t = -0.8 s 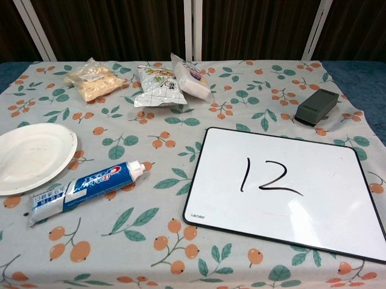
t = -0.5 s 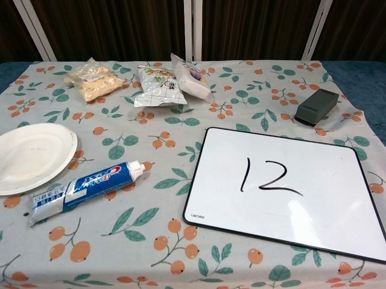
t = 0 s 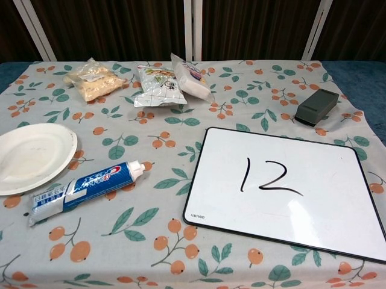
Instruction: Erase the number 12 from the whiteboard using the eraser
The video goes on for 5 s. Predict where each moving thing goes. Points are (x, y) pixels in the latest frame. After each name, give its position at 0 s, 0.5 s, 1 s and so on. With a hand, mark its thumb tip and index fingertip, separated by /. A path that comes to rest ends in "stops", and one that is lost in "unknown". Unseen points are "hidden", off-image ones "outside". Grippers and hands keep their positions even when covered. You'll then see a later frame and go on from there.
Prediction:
dark grey whiteboard eraser: (317, 107) (317, 107) (317, 107) (317, 107) (318, 108) (319, 107) (319, 105) (318, 102) (315, 165) (313, 199) (278, 192)
silver five-fingered robot hand: outside (350, 113)/(312, 79) (335, 116)/(299, 84) (323, 119)/(293, 96) (323, 121)/(299, 104) (322, 120)/(301, 105) (323, 116)/(301, 101) (324, 112)/(299, 95) (326, 176)/(290, 161) (328, 207)/(289, 195) (290, 200)/(255, 187)

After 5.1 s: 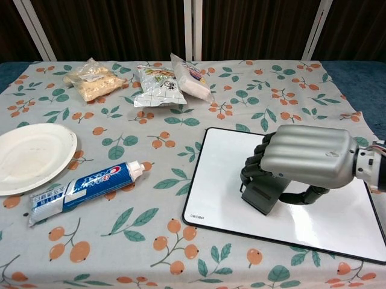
dark grey whiteboard eraser: (269, 188) (247, 165) (252, 158) (309, 178) (291, 169) (252, 165) (245, 175) (310, 176) (332, 112) (319, 111) (316, 114)
silver five-fingered robot hand: (280, 197)/(246, 184) (256, 175)/(225, 161) (260, 166)/(230, 153) (320, 188)/(284, 175) (299, 179)/(267, 165) (259, 175)/(228, 160) (255, 184)/(223, 170) (321, 185)/(286, 173) (334, 124)/(308, 107) (318, 122)/(297, 104) (330, 121)/(296, 76)

